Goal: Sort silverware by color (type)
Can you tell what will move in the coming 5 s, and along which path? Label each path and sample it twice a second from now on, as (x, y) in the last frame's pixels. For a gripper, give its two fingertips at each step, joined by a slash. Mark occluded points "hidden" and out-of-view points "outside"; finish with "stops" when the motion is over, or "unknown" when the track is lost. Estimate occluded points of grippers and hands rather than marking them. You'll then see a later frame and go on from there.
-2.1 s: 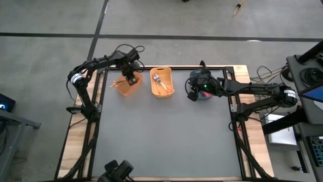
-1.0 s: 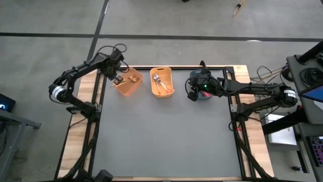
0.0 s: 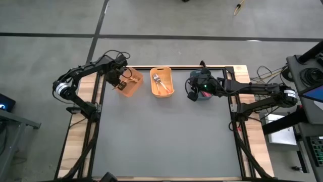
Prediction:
gold spoons: (127, 82) (128, 82) (128, 82) (130, 83) (133, 85) (133, 85) (133, 84) (132, 84) stops
robot's left gripper: (114, 85)/(114, 86) (112, 82)/(113, 83) (112, 82)/(112, 83) (117, 88)/(118, 89) (121, 93)/(122, 93) (127, 91)/(128, 91) (137, 101)/(137, 102) (136, 95)/(136, 96) (136, 92)/(136, 93) (139, 102)/(139, 103) (132, 102)/(132, 103)
robot's right gripper: (188, 82)/(189, 80) (188, 82)/(189, 80) (188, 82)/(189, 80) (188, 82)/(189, 80) (188, 82)/(189, 80) (188, 82)/(189, 80) (188, 82)/(189, 80) (188, 82)/(189, 80) (188, 82)/(189, 80) (183, 92)/(183, 90) (182, 93)/(183, 91)

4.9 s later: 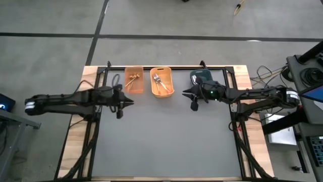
robot's left gripper: (134, 102)/(134, 103) (128, 99)/(128, 101) (125, 99)/(125, 100) (123, 99)/(123, 101) (127, 106)/(127, 108) (128, 109)/(128, 110) stops
robot's right gripper: (182, 94)/(182, 92) (186, 91)/(186, 89) (192, 91)/(192, 89) (196, 93)/(197, 91) (200, 95)/(201, 94) (203, 99)/(203, 97) (203, 102)/(203, 100) stops

